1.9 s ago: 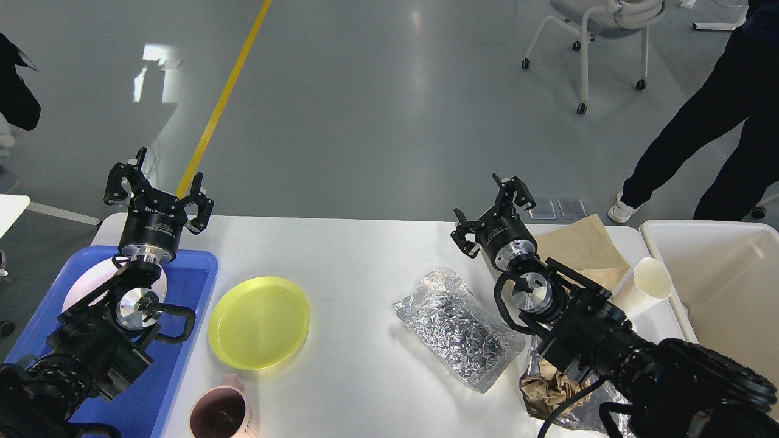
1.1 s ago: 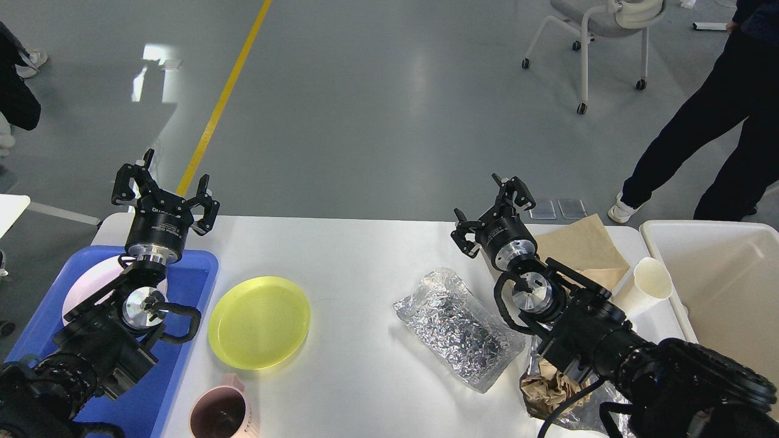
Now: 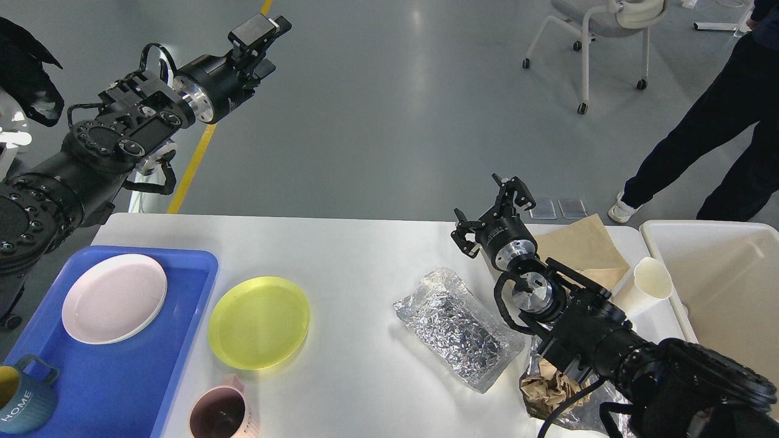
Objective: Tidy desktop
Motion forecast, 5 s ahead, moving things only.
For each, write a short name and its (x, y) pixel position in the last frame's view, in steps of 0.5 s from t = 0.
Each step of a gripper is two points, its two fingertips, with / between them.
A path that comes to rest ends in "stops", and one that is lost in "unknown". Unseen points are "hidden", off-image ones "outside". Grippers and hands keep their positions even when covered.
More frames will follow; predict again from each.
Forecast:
robot's left gripper: (287, 17)/(271, 56) (306, 33)/(279, 64) (368, 168)/(333, 193) (278, 216)/(236, 245) (239, 322)/(184, 345) (184, 386)/(125, 388) (202, 410)/(151, 410) (222, 426)/(176, 427) outside outside outside

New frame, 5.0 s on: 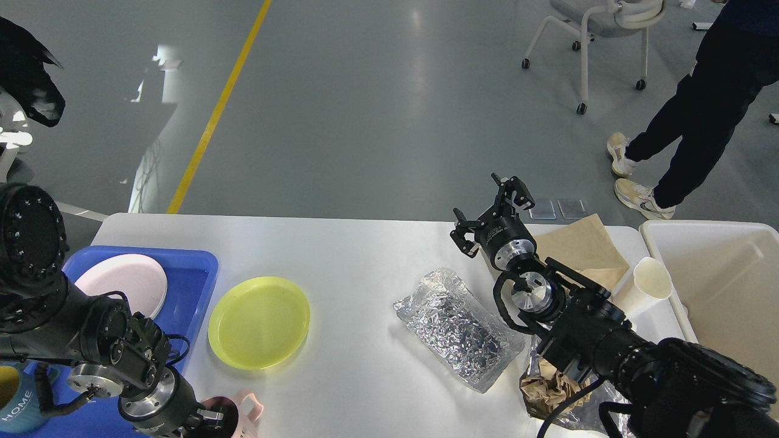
pink mug: (228, 422) (196, 406) (146, 400) (96, 393) (81, 391) (84, 393) (88, 394) (91, 398) stops
robot's left gripper: outside (148, 374)/(148, 374) (111, 235)/(111, 235) (65, 397)/(65, 397) (62, 403)/(62, 403) (99, 393)/(36, 408) (93, 400)/(28, 417) (95, 401)/(30, 418) (96, 402)/(31, 418) (80, 359)/(11, 382) (123, 181)/(60, 201)

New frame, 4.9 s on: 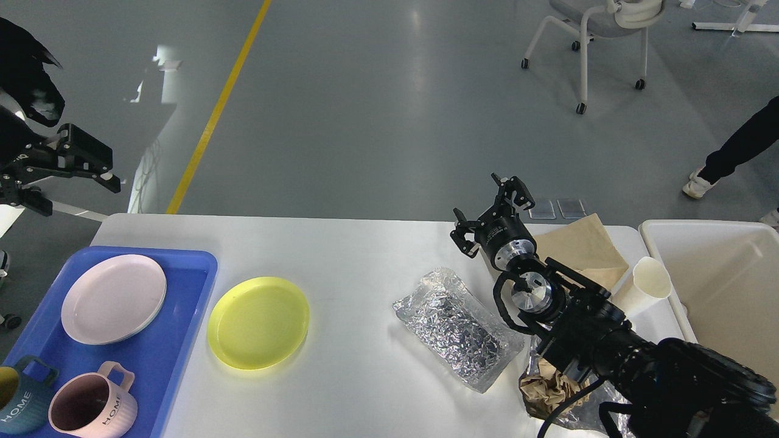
robot's left gripper: (111, 190)/(47, 209) (203, 269)/(154, 296) (219, 293)/(172, 324) (197, 280)/(147, 312) (202, 285)/(152, 316) (202, 287)/(152, 317) (208, 309)/(157, 338) (231, 340)/(181, 370) (241, 344)/(193, 372) (254, 331)/(212, 352) (236, 350)/(194, 371)

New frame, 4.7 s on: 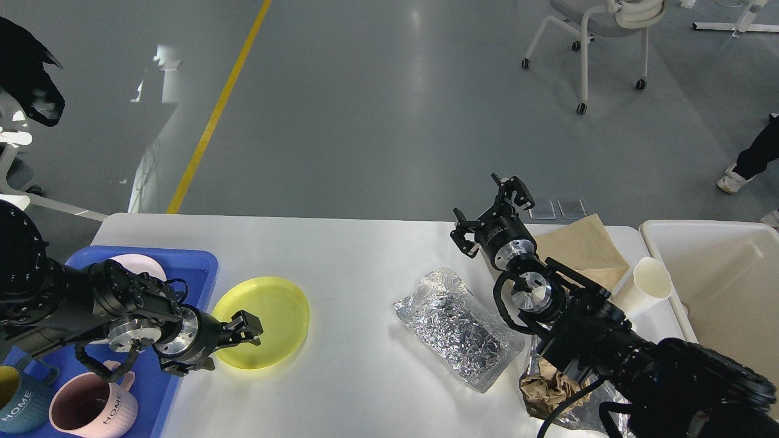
yellow plate: (259, 322) (259, 322) (259, 322) (272, 340) (260, 300) (213, 259) (160, 258) (116, 270) (106, 286) (109, 295) (113, 297)
robot's left gripper: (252, 341)/(210, 363) (236, 350)/(202, 368) (228, 356)/(217, 363) (223, 360)/(223, 360) (208, 320)/(208, 320) (139, 159)/(139, 159) (81, 247)/(81, 247) (57, 298)/(57, 298) (52, 305)/(27, 320) (69, 303)/(16, 334) (82, 279)/(40, 317)

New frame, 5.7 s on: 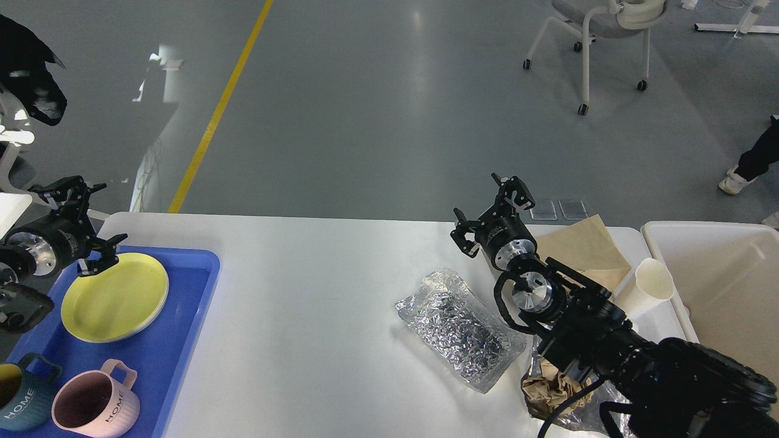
robot's left gripper: (102, 189)/(120, 235) (146, 160)/(187, 194) (190, 125)/(231, 159) (204, 168)/(246, 196) (208, 172)/(250, 200) (208, 173)/(250, 200) (206, 172)/(248, 200) (195, 173)/(237, 201) (174, 171)/(217, 199) stops
robot's right gripper: (489, 174)/(455, 206) (489, 174)/(455, 206) (489, 174)/(455, 206) (489, 174)/(455, 206) (489, 174)/(455, 206) (489, 174)/(455, 206) (489, 174)/(455, 206) (489, 174)/(455, 206) (489, 174)/(455, 206) (489, 174)/(455, 206) (485, 150)/(451, 184)

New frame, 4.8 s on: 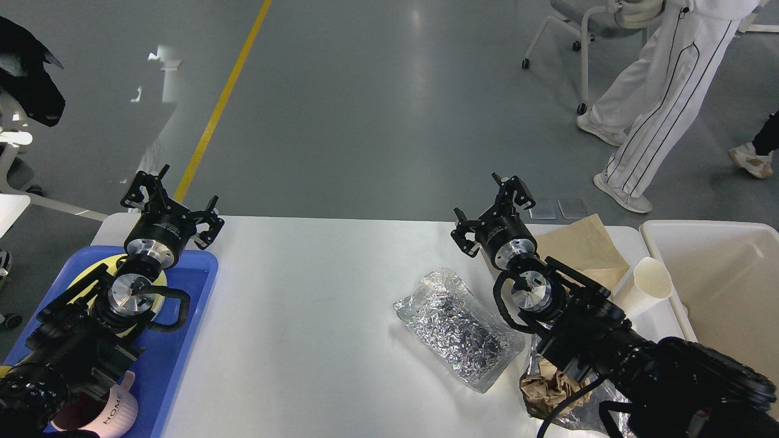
robot's right gripper: (489, 174)/(455, 206) (495, 88)/(467, 131) (453, 27)/(469, 73) (450, 67)/(481, 105) (473, 153)/(518, 176) (463, 311)/(523, 327) (520, 318)/(584, 336) (532, 287)/(590, 317) (542, 254)/(591, 287) (538, 238)/(579, 263) (544, 255)/(581, 283)

